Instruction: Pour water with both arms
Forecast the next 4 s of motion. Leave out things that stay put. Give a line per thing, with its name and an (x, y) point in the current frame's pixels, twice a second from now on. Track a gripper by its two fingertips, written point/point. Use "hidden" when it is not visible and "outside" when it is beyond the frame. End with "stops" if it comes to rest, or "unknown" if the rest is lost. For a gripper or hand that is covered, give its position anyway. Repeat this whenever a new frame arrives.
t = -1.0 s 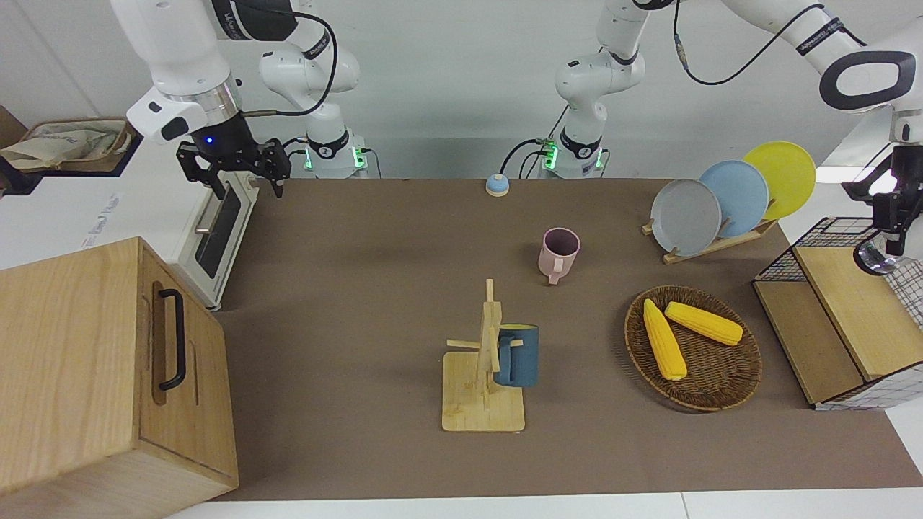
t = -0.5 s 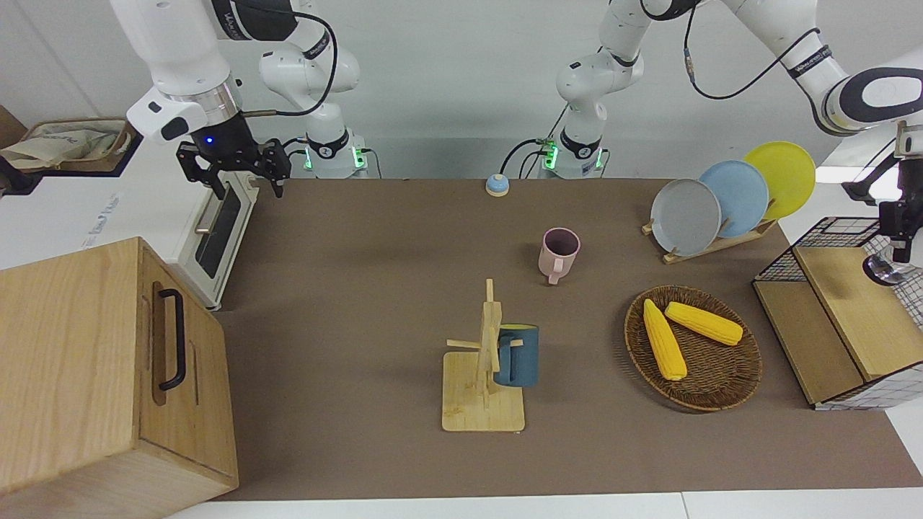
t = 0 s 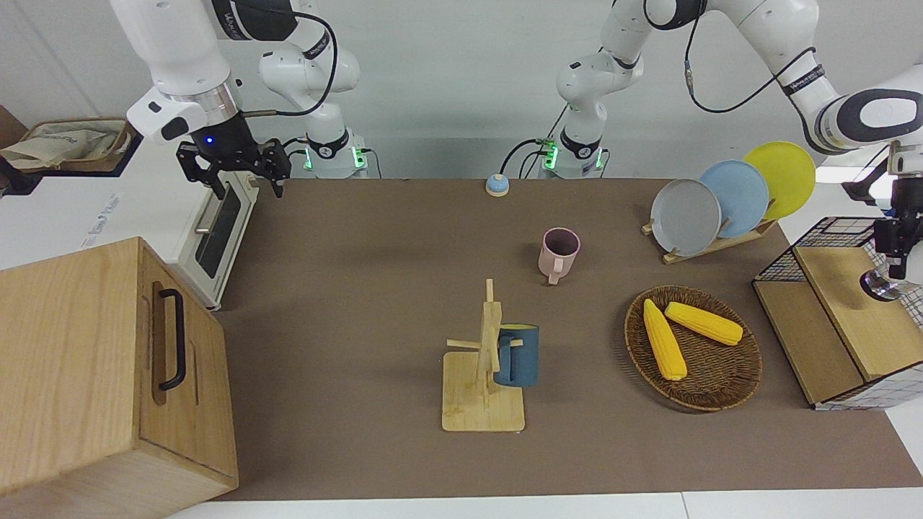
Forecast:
right gripper: (897, 278)/(887, 265) (891, 286)/(882, 272) (886, 291)/(878, 277) (885, 290)/(877, 275) (887, 279)/(874, 261) (887, 263)/(869, 240) (864, 232)/(862, 209) (819, 193)/(864, 198) (730, 184)/(782, 187)

